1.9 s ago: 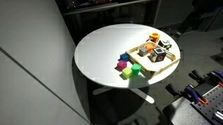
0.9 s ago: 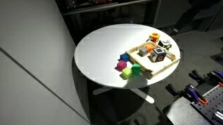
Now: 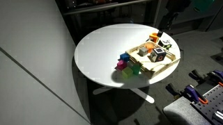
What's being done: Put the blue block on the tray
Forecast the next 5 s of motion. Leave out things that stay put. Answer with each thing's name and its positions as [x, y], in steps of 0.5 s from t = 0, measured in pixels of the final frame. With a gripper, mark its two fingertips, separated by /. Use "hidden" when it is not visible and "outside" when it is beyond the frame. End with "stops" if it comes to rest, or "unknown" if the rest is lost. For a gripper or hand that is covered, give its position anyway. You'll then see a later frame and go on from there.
black robot gripper: [159, 37]/[166, 31] [152, 41]/[159, 35] [146, 43]/[154, 37] [145, 44]/[152, 38] [144, 45]/[151, 40] [140, 46]/[147, 41] [134, 49]/[142, 43] [129, 52]/[137, 47] [125, 54]/[134, 49] [123, 55]/[133, 50] [122, 55]/[131, 50]

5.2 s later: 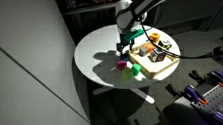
blue block: [125, 57] [125, 57] [125, 57] [125, 57] [125, 57] [126, 57] [126, 56] [124, 54] [123, 50] [128, 48] [138, 48]
black robot gripper: [122, 55]/[131, 50] [120, 56]/[129, 51] [120, 57]/[129, 52] [121, 56]/[128, 53] [121, 56]/[128, 53] [123, 55]/[126, 53] [123, 54]/[125, 53] [122, 51]/[124, 50] [121, 48]/[122, 47] [126, 45]/[128, 44] [136, 45]/[137, 44]

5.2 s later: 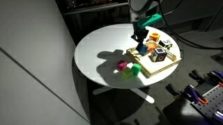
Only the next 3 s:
blue block: [142, 49] [143, 55] [143, 61] stops
black robot gripper: [140, 45]/[142, 44] [142, 45]/[146, 43] [143, 45]/[150, 42] [141, 43]/[153, 39] [147, 44]/[159, 38] [152, 42]/[164, 35] [154, 40]/[167, 33]

